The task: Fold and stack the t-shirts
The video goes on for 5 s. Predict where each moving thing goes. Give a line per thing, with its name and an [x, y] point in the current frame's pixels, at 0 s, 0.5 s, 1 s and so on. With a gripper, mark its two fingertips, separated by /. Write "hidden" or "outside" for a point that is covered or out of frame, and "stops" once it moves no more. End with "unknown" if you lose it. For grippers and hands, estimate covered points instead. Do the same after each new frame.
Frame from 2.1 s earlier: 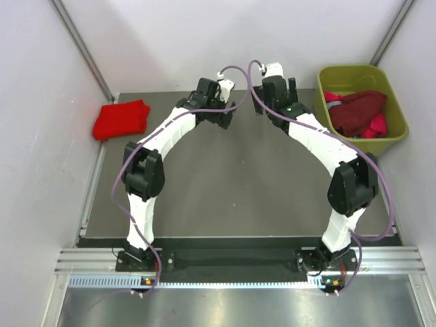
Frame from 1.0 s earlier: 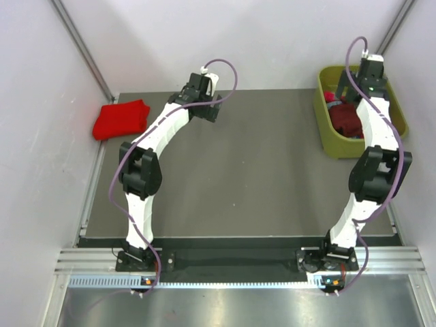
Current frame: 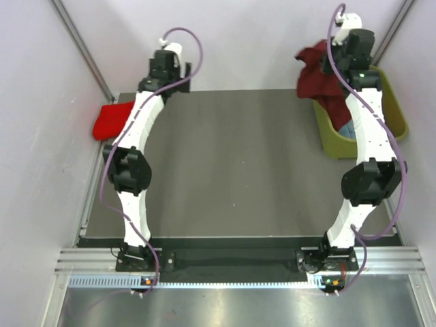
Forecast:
dark red t-shirt: [327, 83] [236, 99] [237, 146] stops
robot's left gripper: [162, 83]/[185, 85] [149, 81]/[173, 81] [153, 90]/[175, 90] [162, 121]/[183, 120] [161, 119]/[182, 118] [170, 142]/[189, 141] [182, 139]/[184, 139] [181, 137]/[193, 136] [182, 138]/[192, 136] [183, 142]/[193, 140] [189, 139]/[189, 139]
robot's right gripper: [322, 60]/[323, 60] [247, 69]/[248, 69] [276, 112]/[292, 114] [237, 125]/[247, 119] [244, 121]/[252, 116] [249, 123]/[249, 123] [250, 117]/[250, 117] [252, 112]/[252, 112] stops

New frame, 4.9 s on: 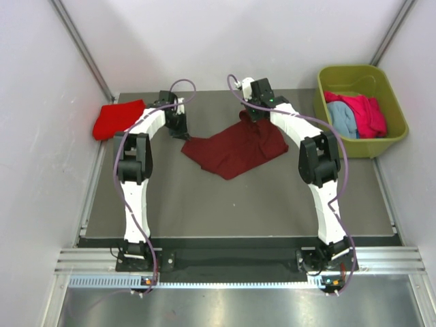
dark red t-shirt: [238, 146] [234, 136] [228, 120] [228, 147] [229, 168] stops
robot's left gripper: [189, 139]/[189, 139] [179, 108]/[179, 108] [154, 86]/[154, 86] [143, 95]/[143, 95] [170, 136]/[174, 137] [149, 136]/[163, 137] [157, 152]/[168, 148] [157, 152]/[167, 148] [161, 154]/[164, 152] [161, 151]/[161, 151] [161, 150]/[161, 150]
robot's right gripper: [253, 116]/[253, 116] [281, 88]/[281, 88] [303, 82]/[303, 82] [325, 102]/[325, 102] [293, 137]/[293, 137] [291, 119]/[291, 119] [290, 124]/[290, 124] [290, 125]/[290, 125] [290, 125]/[290, 125] [290, 131]/[299, 129] [283, 159]/[290, 155]

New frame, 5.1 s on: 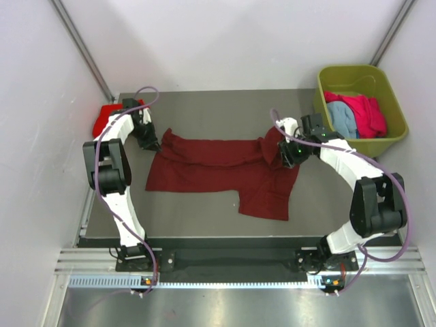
dark red t-shirt: [230, 171] [230, 171] [230, 171] [230, 165] [231, 156] [255, 139] [256, 161] [237, 180] [220, 182] [219, 156] [219, 157]
robot's left gripper: [161, 150]/[161, 150] [161, 149]/[161, 149] [160, 150]/[160, 150] [158, 142]/[158, 142] [143, 105]/[143, 105] [108, 85]/[108, 85] [69, 72]/[69, 72] [132, 121]/[132, 121] [152, 121]/[152, 121] [147, 105]/[147, 105] [145, 106]/[145, 106]
robot's right gripper: [284, 164]/[290, 160] [287, 168]/[292, 163] [288, 166]/[288, 166] [291, 118]/[291, 118] [313, 91]/[313, 91] [409, 79]/[409, 79] outside [344, 95]/[344, 95] [295, 97]/[295, 97] [291, 93]/[291, 93] [289, 99]/[289, 99]

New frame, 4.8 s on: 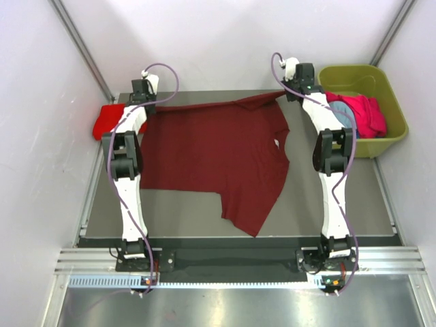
dark red t-shirt: [219, 155] [218, 160] [217, 165] stops
robot's left gripper: [147, 108]/[147, 108] [140, 100]/[140, 100] [141, 119]/[141, 119] [139, 123]/[139, 123] [141, 134]/[141, 134] [144, 145]/[144, 145] [141, 146]/[147, 146] [165, 139]/[170, 138] [170, 151]/[175, 150] [169, 156]/[174, 155] [169, 157]/[174, 157]
robot's right gripper: [289, 95]/[289, 95] [291, 88]/[291, 88] [284, 127]/[284, 127] [283, 127]/[283, 127] [284, 133]/[284, 133] [279, 137]/[279, 137] [277, 143]/[277, 143] [277, 136]/[277, 136] [278, 137]/[278, 137] [270, 133]/[278, 129] [248, 150]/[251, 147]

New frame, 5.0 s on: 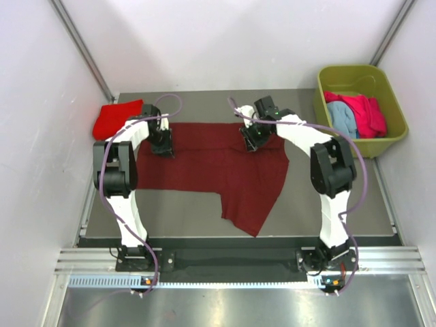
robot's left gripper: [169, 157]/[174, 157] [169, 159]/[174, 158] [169, 159]/[174, 158] [169, 159]/[174, 158] [170, 158]/[175, 158] [170, 159]/[175, 158] [168, 157]/[172, 156] [160, 149]/[165, 149] [160, 153]/[165, 152] stops
robot's right gripper: [248, 150]/[251, 147] [246, 150]/[249, 147] [247, 154]/[250, 150] [250, 151]/[250, 151] [245, 145]/[245, 145] [241, 161]/[243, 158] [262, 134]/[271, 130] [273, 138]/[279, 137] [276, 136]/[278, 136] [274, 133]/[277, 133] [275, 132]/[276, 132]

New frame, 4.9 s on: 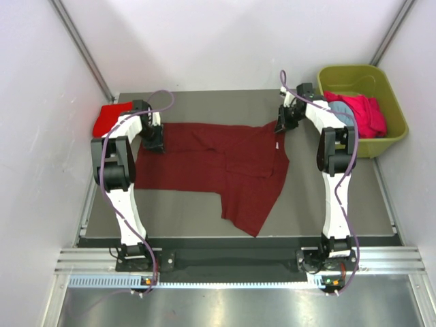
robot's right gripper: [275, 132]/[276, 132] [280, 132]/[280, 132] [285, 135]/[285, 135] [285, 140]/[291, 140] [269, 158]/[272, 155] [265, 173]/[267, 170] [266, 174]/[268, 171] [270, 168]/[270, 168] [267, 173]/[267, 173] [271, 155]/[276, 152] [271, 148]/[276, 148]

